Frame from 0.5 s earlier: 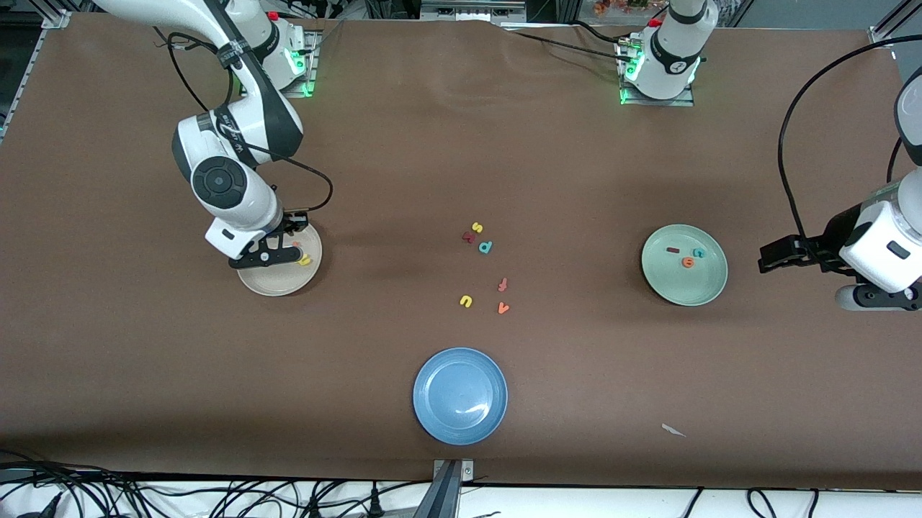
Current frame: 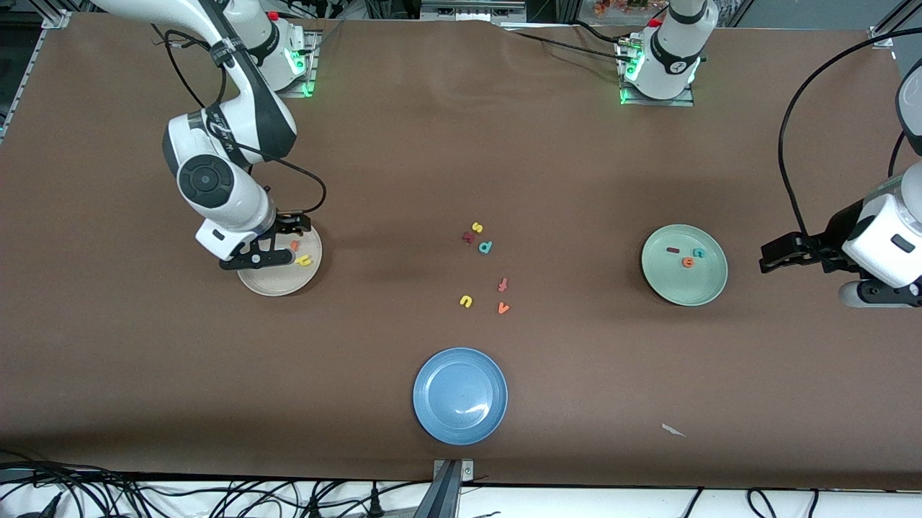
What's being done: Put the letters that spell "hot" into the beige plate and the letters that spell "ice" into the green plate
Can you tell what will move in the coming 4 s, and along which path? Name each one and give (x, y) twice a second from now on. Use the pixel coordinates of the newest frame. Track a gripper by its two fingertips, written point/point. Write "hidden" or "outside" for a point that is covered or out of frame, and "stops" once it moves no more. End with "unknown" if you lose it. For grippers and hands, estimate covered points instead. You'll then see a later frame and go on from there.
robot's left gripper: (764, 266)/(821, 266) (774, 264)/(832, 260) (745, 258)/(801, 254) (733, 255)/(790, 253) (734, 255)/(791, 253) (743, 261)/(800, 257) (750, 264)/(806, 260) stops
robot's right gripper: (257, 236)/(298, 232) (212, 233)/(260, 227) (135, 217)/(186, 208) (135, 212)/(187, 202) (124, 210)/(178, 200) (102, 206)/(158, 198) stops

